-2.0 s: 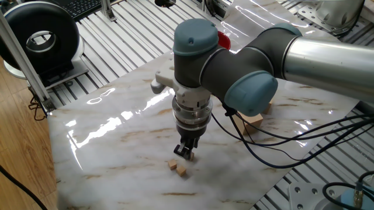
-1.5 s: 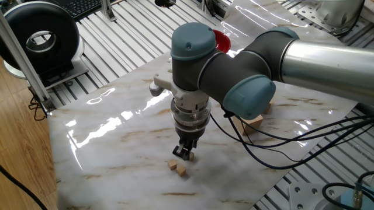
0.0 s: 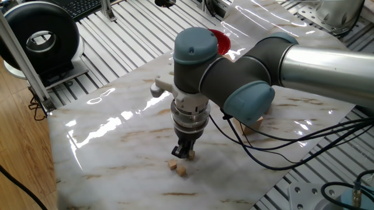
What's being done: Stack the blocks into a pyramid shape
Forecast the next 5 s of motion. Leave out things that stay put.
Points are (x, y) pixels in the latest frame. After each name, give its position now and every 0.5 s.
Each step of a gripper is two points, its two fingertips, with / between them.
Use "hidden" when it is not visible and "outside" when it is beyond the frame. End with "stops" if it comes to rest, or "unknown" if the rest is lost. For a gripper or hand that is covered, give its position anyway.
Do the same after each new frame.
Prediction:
small wooden cube: (191, 155) (190, 154) (189, 152) (185, 145) (181, 135) (181, 121) (185, 114) (188, 109) (186, 104) (184, 98) (181, 86)
gripper: (185, 156)/(190, 149) (184, 155)/(188, 149) (184, 153)/(187, 149) (182, 146)/(182, 146) (178, 136)/(178, 136) (179, 123)/(179, 122) (184, 109)/(184, 108) (188, 110)/(188, 110) (183, 105)/(183, 104) (181, 102)/(181, 101) (179, 93)/(178, 92)

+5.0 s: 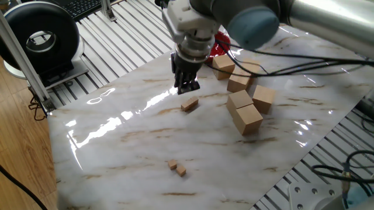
small wooden cube: (181, 86) (184, 83) (186, 81) (188, 84) (189, 87) (190, 91) (191, 95) (192, 98) stops
gripper: (179, 91)/(178, 91) (183, 85)/(183, 85) (184, 83)/(184, 83) (183, 87)/(183, 87) (187, 91)/(187, 90) (189, 94)/(189, 94) (189, 97)/(189, 97) (190, 99)/(190, 98) stops

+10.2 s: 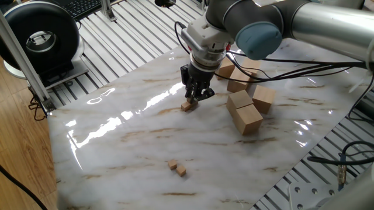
gripper: (192, 102)/(187, 97) (192, 101)/(188, 96) (192, 101)/(188, 96) (193, 101)/(189, 96) (194, 101)/(189, 96) (194, 102)/(189, 96) (193, 102)/(188, 96) (194, 102)/(187, 95) (195, 103)/(187, 93) (192, 97)/(185, 88) (179, 99)/(176, 89)

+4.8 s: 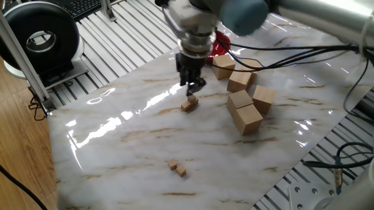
gripper: (188, 96)/(182, 86) (174, 104)/(172, 94) (156, 118)/(160, 109) (147, 129)/(153, 121) (153, 141)/(160, 133) (170, 148)/(177, 139) (177, 145)/(183, 135) (171, 149)/(176, 138) (161, 154)/(167, 144) (159, 156)/(167, 147) (157, 159)/(165, 152)

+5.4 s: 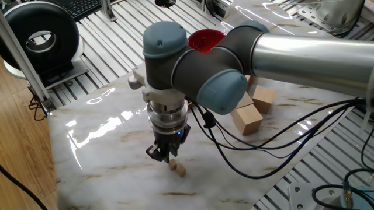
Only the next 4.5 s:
gripper: (166, 161)/(174, 154) (168, 165)/(176, 159) (167, 164)/(176, 156) (163, 168)/(173, 158) (166, 169)/(173, 157) (169, 166)/(171, 154) (167, 168)/(168, 156) (168, 167)/(169, 155) (170, 166)/(170, 154) (169, 162)/(169, 157)

